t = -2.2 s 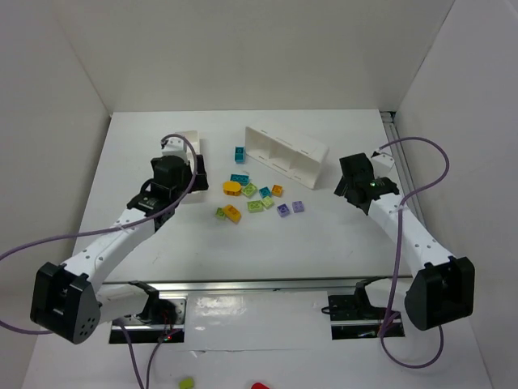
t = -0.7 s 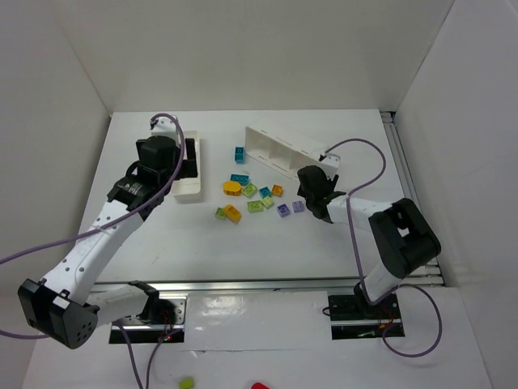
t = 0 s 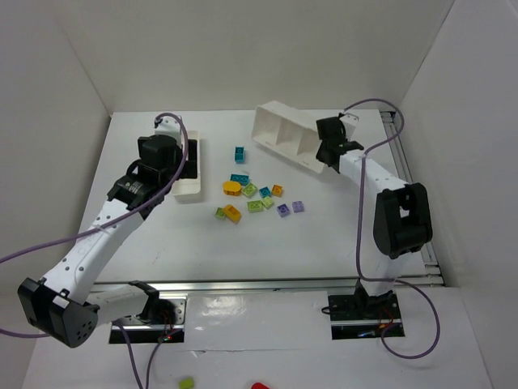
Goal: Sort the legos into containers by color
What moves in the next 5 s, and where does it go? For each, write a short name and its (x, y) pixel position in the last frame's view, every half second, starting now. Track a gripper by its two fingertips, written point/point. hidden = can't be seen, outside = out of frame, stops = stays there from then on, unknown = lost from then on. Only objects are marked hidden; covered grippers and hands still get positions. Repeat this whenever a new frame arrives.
large white three-compartment bin: (291, 136) (295, 134) (297, 135) (299, 136) (287, 142) (273, 150) (273, 154) stops
rounded teal brick: (240, 155) (240, 155) (240, 155) (240, 155) (233, 157) (223, 162) stops
robot's left gripper: (160, 158)/(191, 160) (170, 152)/(200, 156) (176, 156)/(205, 159) (182, 162)/(210, 165) (183, 166)/(211, 168) (183, 166)/(211, 169) (183, 169)/(210, 172) (193, 200)/(216, 202) (198, 209)/(220, 210) (198, 205)/(221, 206) (197, 204)/(221, 206)
robot's right gripper: (329, 157)/(329, 157) (318, 152)/(335, 162) (296, 147)/(319, 154) (283, 123)/(303, 128) (280, 132)/(297, 137) (259, 156)/(278, 158) (263, 158)/(286, 159) (291, 212)/(312, 213) (293, 207)/(309, 207) (297, 200)/(306, 201) (275, 146)/(284, 147)

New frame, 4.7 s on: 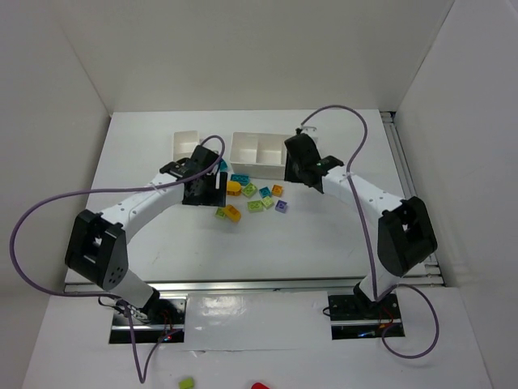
small purple brick: (281, 207) (281, 207) (281, 207) (281, 207) (282, 207) hidden hidden (270, 156) stops
robot's left gripper: (198, 204)/(222, 205) (196, 205)/(220, 206) (193, 202)/(218, 203) (195, 202)/(219, 203) (196, 202)/(220, 202) (196, 203)/(221, 203) (202, 210)/(221, 210) (201, 209)/(220, 210) (201, 206)/(219, 207) (177, 195)/(198, 191) (175, 194)/(195, 190)
robot's right gripper: (290, 174)/(299, 175) (265, 145)/(278, 146) (284, 172)/(305, 174) (279, 204)/(300, 209) (281, 203)/(288, 205) (280, 180)/(286, 181) (263, 146)/(272, 147) (271, 151)/(280, 152) (270, 145)/(282, 146) (237, 199)/(258, 189) (224, 220)/(240, 209)

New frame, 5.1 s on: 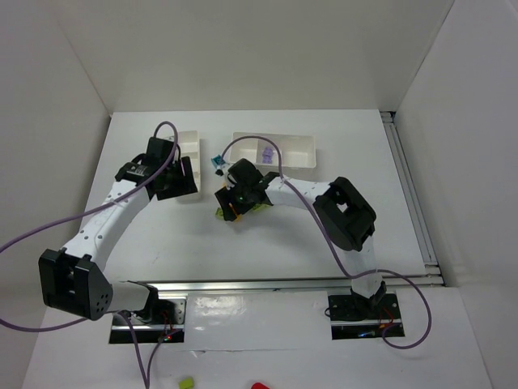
long orange brick: (233, 213) (249, 182) (290, 160) (304, 159) (304, 159) (304, 159) (304, 159) hidden (304, 159) (304, 159) hidden
small lime green brick: (220, 213) (221, 212) (222, 211) hidden hidden (223, 201) (193, 180) (187, 188) stops
robot's left gripper: (175, 194)/(195, 190) (182, 201)/(203, 197) (207, 216)/(230, 218) (210, 217)/(231, 221) (211, 213)/(225, 216) (221, 201)/(227, 203) (189, 173)/(197, 172) (172, 177)/(194, 174) (201, 165)/(220, 162) (213, 177)/(228, 171) (213, 175)/(227, 167)
robot's right gripper: (225, 219)/(238, 210) (240, 193)/(248, 189) (287, 153)/(297, 153) (287, 139)/(311, 142) (296, 140)/(320, 143) (298, 147)/(322, 149) (296, 146)/(320, 148) (256, 185)/(280, 179) (244, 197)/(265, 189) (261, 187)/(284, 181) (270, 181)/(294, 177)

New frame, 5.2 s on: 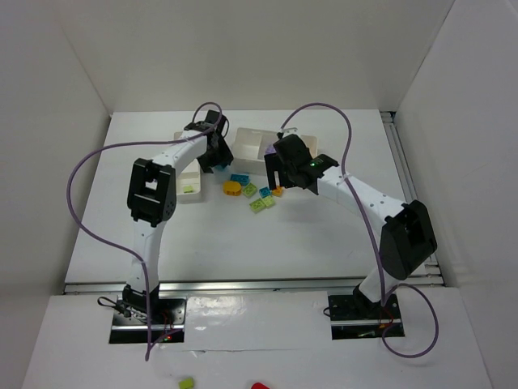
rounded teal brick: (220, 165) (220, 163) (221, 161) (219, 157) (225, 143) (248, 128) (256, 141) (257, 144) (257, 144) hidden (249, 156)
robot's left gripper: (212, 172)/(227, 164) (212, 169)/(228, 161) (210, 164)/(230, 155) (213, 159)/(229, 154) (206, 142)/(222, 136) (249, 128)/(264, 125) (246, 136)/(267, 132) (192, 102)/(215, 94) (176, 151)/(198, 140) (174, 150)/(196, 139) (211, 177)/(236, 178)
robot's right gripper: (273, 182)/(297, 178) (273, 183)/(297, 179) (273, 184)/(297, 179) (272, 185)/(296, 181) (278, 174)/(303, 172) (304, 154)/(330, 160) (304, 159)/(330, 164) (262, 135)/(285, 136) (228, 146)/(247, 143) (223, 169)/(242, 162) (254, 147)/(279, 143)

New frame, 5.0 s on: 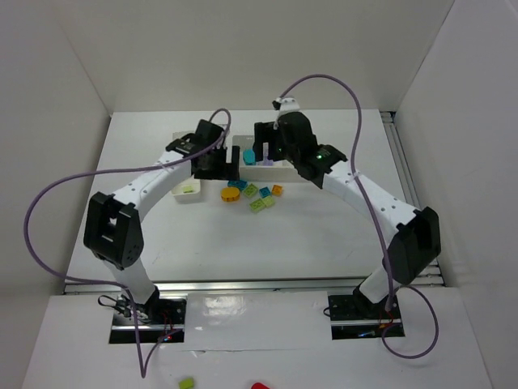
oval orange brick: (230, 194) hidden hidden hidden hidden (226, 197) (226, 198) hidden (298, 153) (293, 159) (293, 159)
robot's left gripper: (211, 178)/(236, 178) (174, 177)/(198, 171) (163, 180)/(187, 171) (164, 182)/(187, 173) (164, 182)/(188, 173) (164, 182)/(187, 173) (166, 182)/(189, 173) (211, 192)/(234, 190) (225, 187)/(248, 189) (229, 178)/(250, 183) (232, 189)/(251, 195)
robot's right gripper: (254, 147)/(279, 143) (238, 186)/(261, 177) (217, 193)/(237, 180) (221, 219)/(239, 205) (217, 212)/(237, 197) (217, 206)/(235, 193) (221, 198)/(231, 191) (291, 143)/(305, 142) (291, 144)/(316, 145) (300, 132)/(326, 134) (304, 145)/(330, 147)

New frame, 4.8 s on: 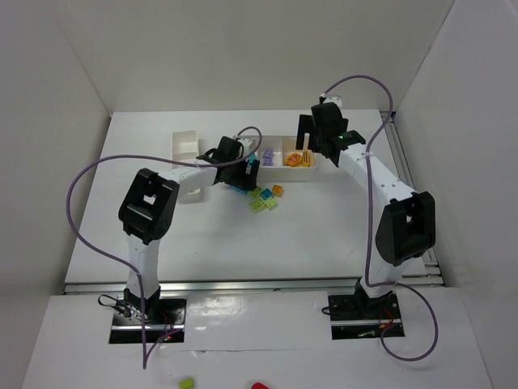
long teal brick: (240, 188) hidden (242, 188) (242, 188) (234, 186) (235, 168) (242, 152) (244, 159) stops
square lime green brick: (255, 193) (253, 203) (253, 203) (253, 203) (253, 203) (253, 203) (253, 203) (253, 203) (252, 203) (249, 201) (248, 200)
robot's left gripper: (234, 181)/(254, 187) (231, 196)/(251, 200) (221, 187)/(242, 194) (226, 182)/(246, 190) (234, 188)/(238, 190) (230, 175)/(236, 177) (240, 149)/(246, 150) (230, 144)/(251, 145) (208, 152)/(231, 153) (200, 170)/(222, 171) (180, 163)/(202, 161)
robot's right gripper: (304, 142)/(330, 145) (304, 145)/(330, 147) (304, 147)/(331, 149) (302, 149)/(328, 151) (302, 149)/(329, 151) (300, 150)/(326, 151) (284, 171)/(310, 170) (268, 198)/(291, 196) (266, 216)/(285, 209) (264, 208)/(280, 202) (260, 204)/(268, 201)

